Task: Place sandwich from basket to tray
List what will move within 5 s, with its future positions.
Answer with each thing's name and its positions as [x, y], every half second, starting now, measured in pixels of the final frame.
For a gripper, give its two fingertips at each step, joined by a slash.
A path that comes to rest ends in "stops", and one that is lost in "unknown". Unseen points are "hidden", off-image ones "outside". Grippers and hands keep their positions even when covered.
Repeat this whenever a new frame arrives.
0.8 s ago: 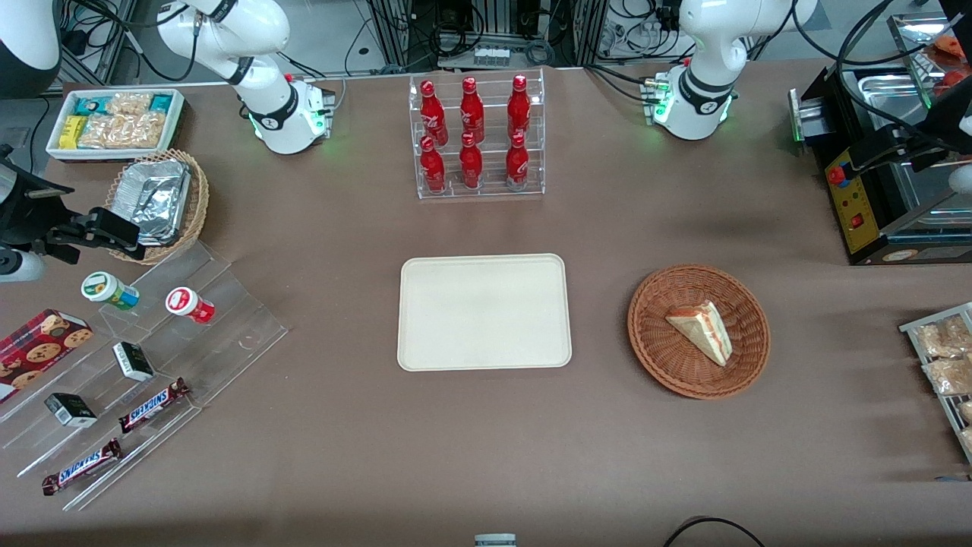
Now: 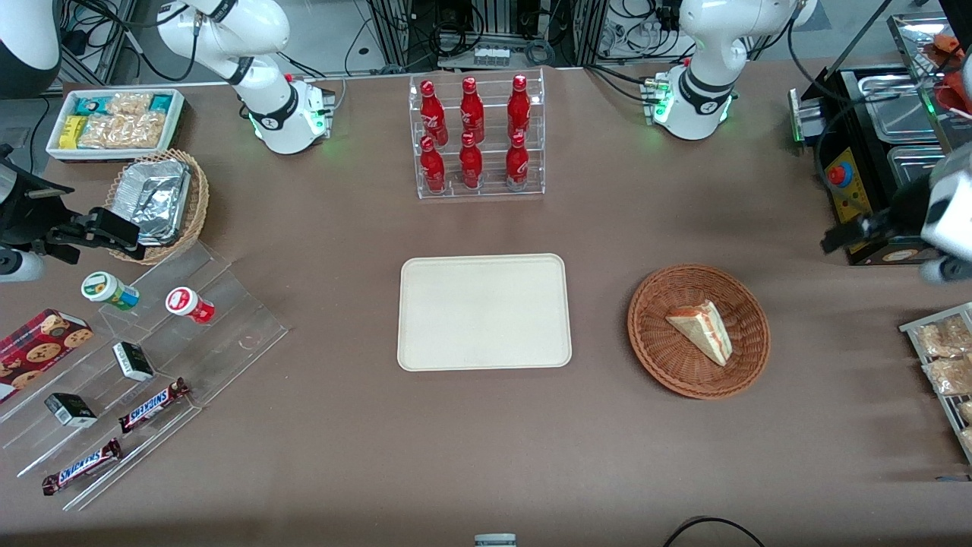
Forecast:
triangular sandwich: [702, 330] [702, 330] [702, 330] [702, 330] [702, 330] [709, 321] [674, 303] [576, 298] [510, 302] [492, 304] [490, 304]
gripper: [825, 248]/[878, 234] [764, 307]/[799, 279] [709, 326]/[740, 298] [696, 335]/[725, 307] [696, 328]/[716, 308] [706, 321]/[714, 313] [678, 283]/[684, 279] [567, 275]/[574, 273] [502, 286]/[508, 285] [488, 287]/[494, 286] [478, 290]/[501, 288]

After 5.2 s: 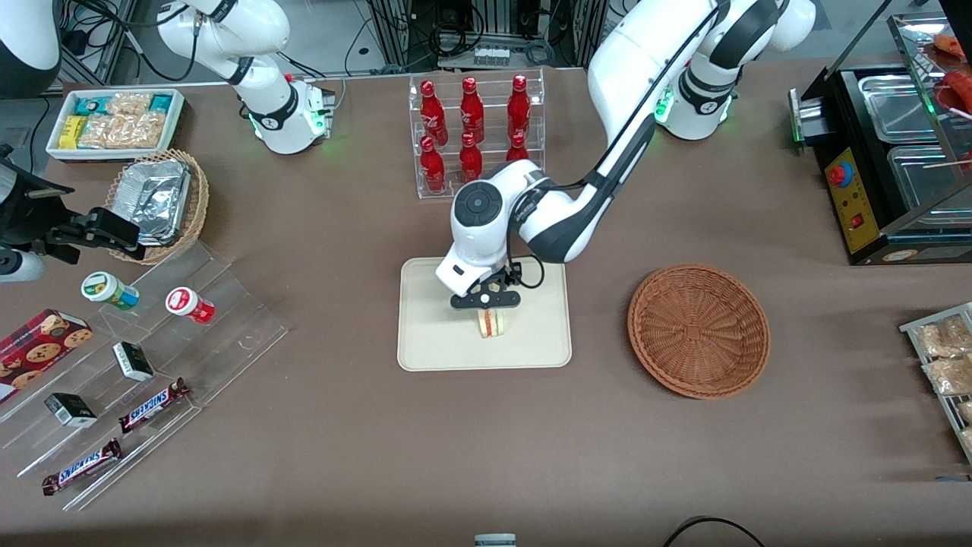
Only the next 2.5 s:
gripper: [470, 290]/[503, 288] [528, 256]/[576, 239] [631, 246]/[684, 223] [736, 236]/[797, 219] [821, 202]/[886, 193] [849, 161]/[916, 158]

